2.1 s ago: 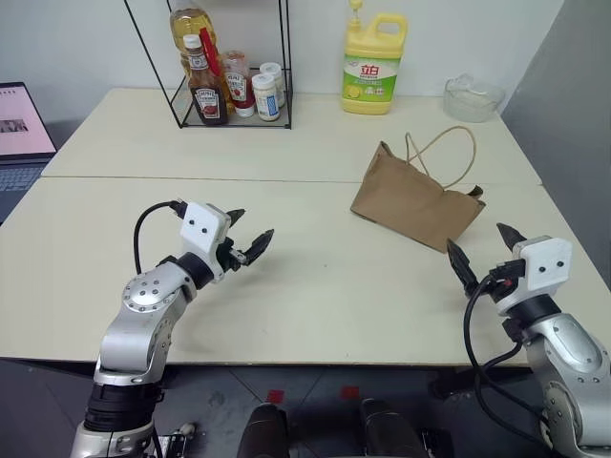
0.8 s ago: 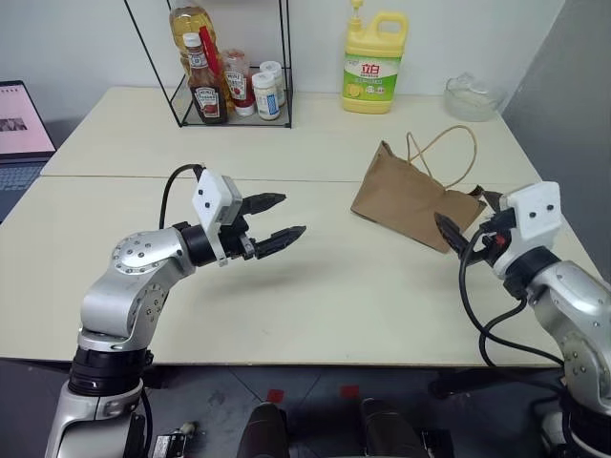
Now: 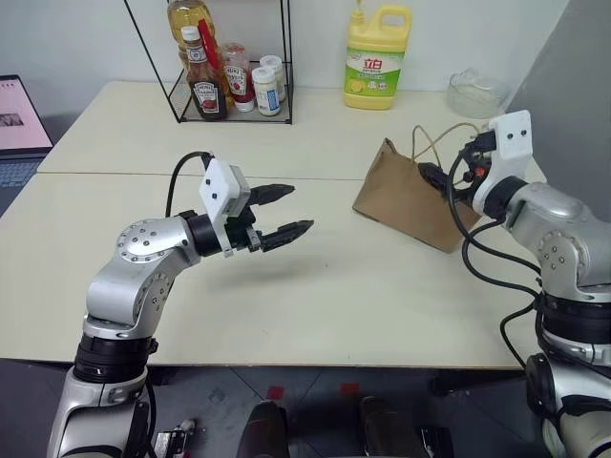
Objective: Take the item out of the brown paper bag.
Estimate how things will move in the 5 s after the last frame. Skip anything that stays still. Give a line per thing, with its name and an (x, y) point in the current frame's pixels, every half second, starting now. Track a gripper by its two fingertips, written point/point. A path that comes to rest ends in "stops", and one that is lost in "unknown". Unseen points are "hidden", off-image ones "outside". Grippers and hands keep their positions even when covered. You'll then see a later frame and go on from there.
brown paper bag: (417, 198) (416, 195) (412, 192) (395, 184) (343, 177) (309, 171) (297, 175) (299, 179) (308, 186) (313, 192) (317, 191)
left gripper: (295, 188)/(314, 221) (289, 189)/(308, 223) (278, 194)/(296, 227) (261, 207)/(280, 238) (250, 218)/(270, 246) (234, 223)/(257, 250) (230, 223)/(252, 249) (231, 222)/(254, 249) (234, 219)/(257, 247) (237, 208)/(255, 230) (242, 181)/(247, 191)
right gripper: (418, 164)/(456, 155) (432, 142)/(450, 137) (417, 135)/(424, 130) (389, 111)/(393, 105) (336, 87)/(340, 80) (287, 86)/(291, 78) (272, 94)/(276, 87) (274, 104)/(278, 97) (293, 132)/(302, 111) (317, 183)/(333, 139) (359, 256)/(375, 209)

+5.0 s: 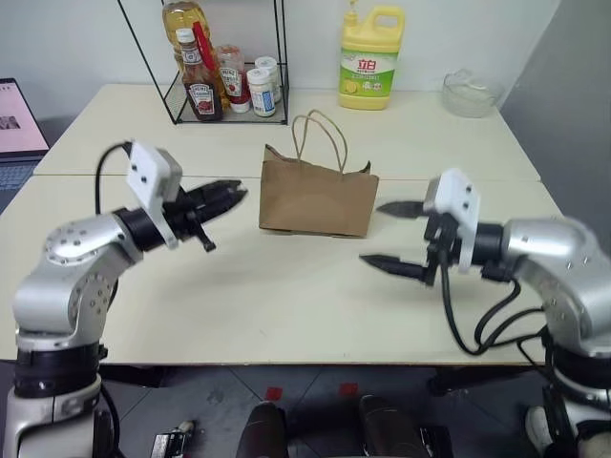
brown paper bag: (317, 191) (323, 192) (323, 200) (321, 214) (318, 237) (315, 256) (315, 256) (315, 256) (317, 256) (320, 243) (320, 245)
left gripper: (242, 181)/(247, 191) (255, 116)/(259, 122) (270, 139)/(273, 143) (277, 187)/(279, 192) (270, 215)/(268, 224) (271, 246)/(262, 261) (305, 285)/(280, 323) (325, 292)/(297, 323) (329, 308)/(325, 313) (335, 262)/(332, 267) (337, 267)/(334, 272)
right gripper: (359, 256)/(375, 209) (352, 255)/(379, 214) (364, 260)/(394, 221) (380, 278)/(409, 238) (376, 294)/(402, 250) (371, 310)/(395, 263) (363, 329)/(383, 278) (365, 328)/(385, 278) (367, 331)/(387, 280) (370, 308)/(375, 369) (339, 314)/(355, 366)

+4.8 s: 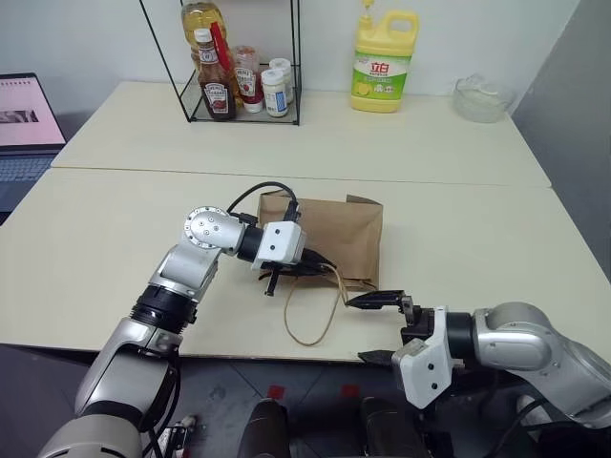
brown paper bag: (321, 244) (319, 245) (320, 246) (321, 245) (322, 243) (328, 229) (335, 233) (330, 236) (328, 231) (328, 232) (328, 237)
left gripper: (337, 266)/(333, 272) (338, 267)/(335, 273) (333, 263)/(330, 269) (336, 262)/(333, 267) (338, 239)/(335, 244) (344, 164)/(343, 169) (354, 150)/(353, 155) (349, 164)/(348, 169) (345, 164)/(344, 169) (345, 159)/(344, 163) (349, 157)/(348, 161)
right gripper: (346, 303)/(358, 355) (329, 329)/(349, 383) (316, 314)/(336, 354) (323, 330)/(330, 340) (325, 333)/(329, 338) (325, 334)/(329, 338) (337, 326)/(341, 336) (376, 264)/(376, 310) (340, 221)/(340, 272) (320, 217)/(319, 266) (312, 221)/(311, 266)

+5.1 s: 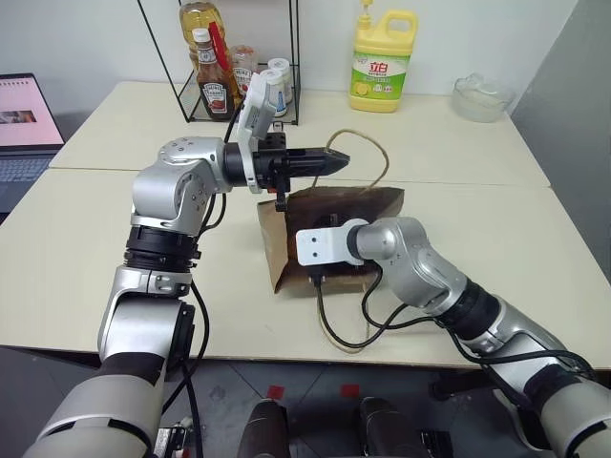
brown paper bag: (328, 238) (328, 235) (326, 229) (326, 224) (328, 220) (333, 216) (335, 213) (333, 212) (333, 210) (335, 199) (336, 187)
orange soda bottle: (327, 243) (327, 241) (333, 238) (331, 230) (341, 212) (408, 180) (462, 202) (476, 260) (473, 258) (477, 259) (480, 260)
left gripper: (350, 156)/(349, 161) (352, 158)/(351, 162) (346, 158)/(345, 163) (344, 158)/(343, 162) (344, 156)/(343, 160) (347, 155)/(346, 159) (348, 154)/(347, 158) (348, 153)/(347, 157) (342, 148)/(343, 155) (320, 129)/(330, 146) (298, 110)/(317, 137)
right gripper: (310, 222)/(309, 266) (313, 226)/(315, 259) (323, 222)/(323, 255) (323, 213)/(322, 249) (338, 190)/(333, 234) (412, 155)/(391, 200) (463, 179)/(445, 219) (462, 238)/(461, 276) (452, 218)/(444, 267) (451, 197)/(431, 245) (450, 175)/(418, 224)

